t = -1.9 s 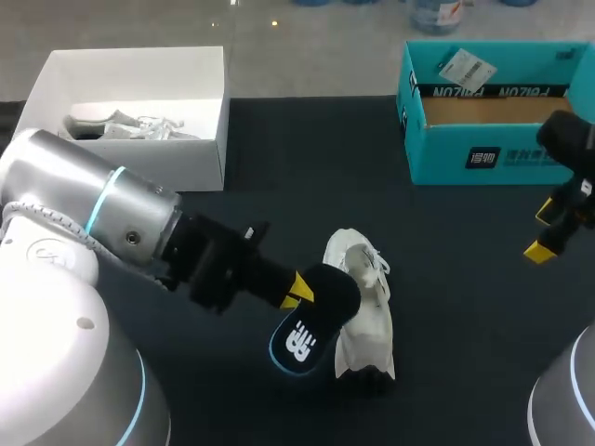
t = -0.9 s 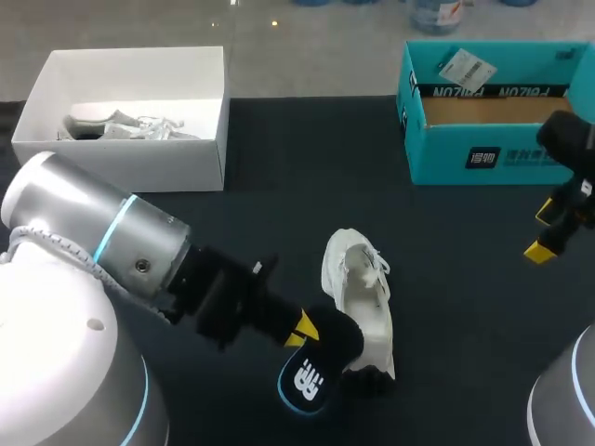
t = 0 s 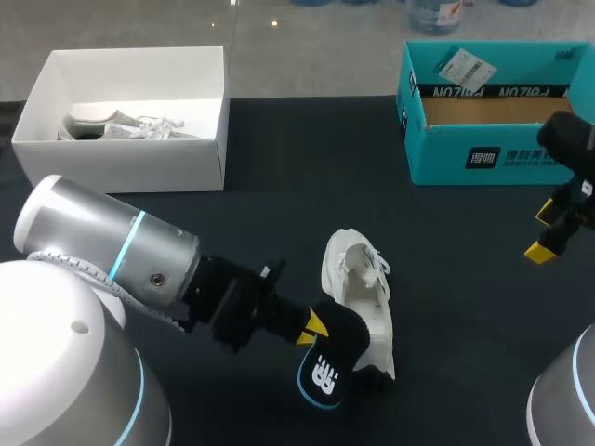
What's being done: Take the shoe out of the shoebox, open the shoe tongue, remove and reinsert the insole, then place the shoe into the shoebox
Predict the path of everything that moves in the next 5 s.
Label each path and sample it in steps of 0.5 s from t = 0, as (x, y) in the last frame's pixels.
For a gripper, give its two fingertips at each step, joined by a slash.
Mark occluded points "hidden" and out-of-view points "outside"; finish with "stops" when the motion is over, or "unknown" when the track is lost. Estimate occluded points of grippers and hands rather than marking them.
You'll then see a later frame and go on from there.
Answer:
black insole: (333, 353) (338, 353) (350, 353) (365, 350) (376, 344) (377, 342) (370, 343) (364, 341) (366, 328) (368, 317) (369, 317)
robot's left gripper: (326, 334)/(324, 337) (334, 331)/(332, 333) (343, 334)/(342, 336) (356, 332)/(355, 334) (366, 325)/(364, 327) (368, 324)/(367, 326) (352, 326)/(350, 329) (355, 326)/(354, 328) (357, 319)/(356, 322) (355, 309)/(354, 311) (366, 299)/(353, 319)

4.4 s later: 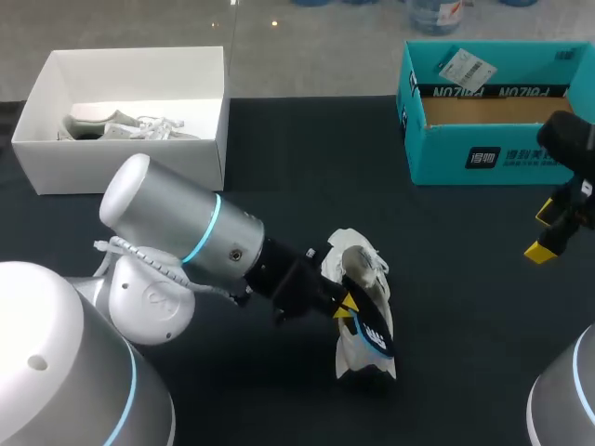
black insole: (368, 317) (369, 317) (370, 316) (370, 313) (369, 310) (372, 309) (371, 306) (368, 303) stops
robot's left gripper: (355, 310)/(353, 312) (364, 300)/(353, 317) (362, 315)/(361, 317) (355, 305)/(354, 307) (359, 303)/(357, 307) (369, 301)/(358, 317) (366, 308)/(364, 310) (361, 305)/(360, 307) (367, 297)/(358, 309) (368, 309)/(366, 311) (359, 307)/(358, 309)

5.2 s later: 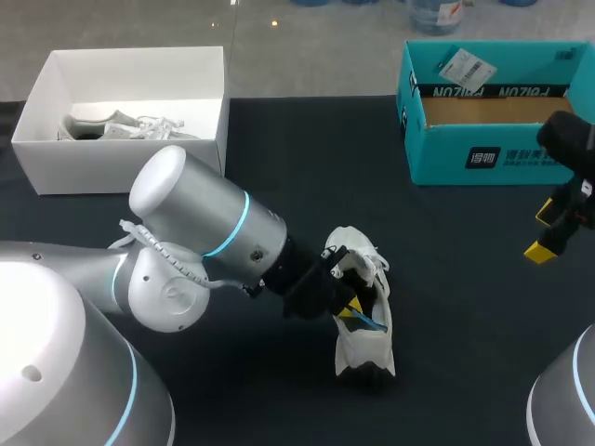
robot's left gripper: (358, 311)/(357, 312) (361, 296)/(346, 311) (364, 279)/(323, 311) (357, 283)/(307, 309) (354, 292)/(317, 308) (340, 322)/(339, 322) (350, 318)/(349, 319) (357, 324)/(356, 324) (360, 326)/(359, 326) (369, 340)/(368, 340) (374, 332)/(373, 332)

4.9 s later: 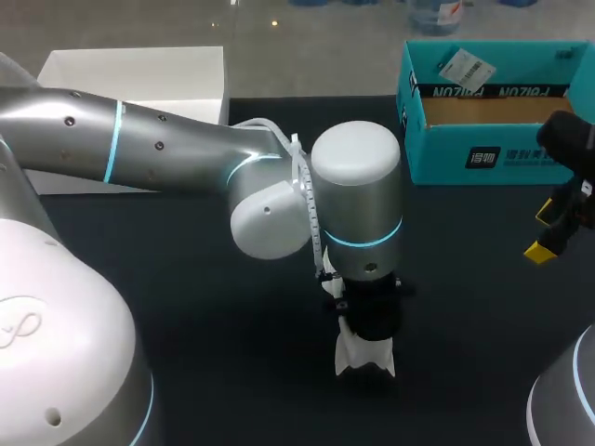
robot's left gripper: (373, 334)/(373, 335) (369, 334)/(368, 334) (375, 324)/(374, 325) (372, 283)/(371, 283) (374, 283)/(359, 285) (389, 284)/(340, 291) (394, 274)/(343, 282) (388, 232)/(336, 242) (358, 225)/(342, 229) (348, 263)/(347, 263) (349, 243)/(349, 244)

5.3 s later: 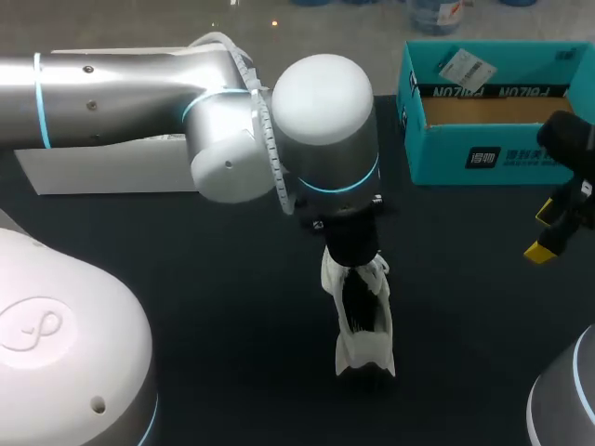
robot's left gripper: (354, 241)/(354, 241) (358, 266)/(357, 266) (350, 276)/(349, 276) (336, 276)/(335, 277) (324, 281)/(306, 298) (326, 271)/(292, 309) (313, 300)/(299, 347) (302, 304)/(302, 354) (328, 328)/(329, 382) (359, 334)/(367, 387) (372, 332)/(382, 384)

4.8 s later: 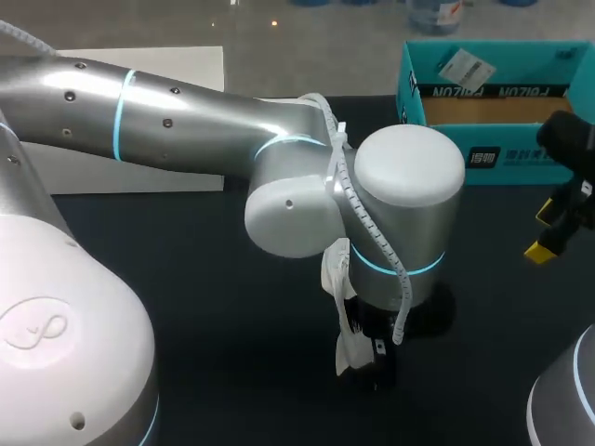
black insole: (360, 300) (360, 300) (360, 300) (362, 289) (356, 264) (351, 240) hidden hidden (277, 153) (223, 109) (177, 69)
white sneaker: (360, 307) (360, 307) (360, 307) (362, 294) (356, 267) (350, 241) (343, 224) (337, 215) (277, 156) (223, 112) (176, 72)
robot's left gripper: (373, 333)/(382, 385) (372, 329)/(383, 379) (367, 328)/(378, 372) (368, 348)/(371, 358) (360, 344)/(361, 350) (351, 308)/(353, 315) (344, 292)/(346, 298) (335, 281)/(336, 287) (285, 215)/(287, 220) (224, 159)/(226, 163) (185, 118)/(187, 122)

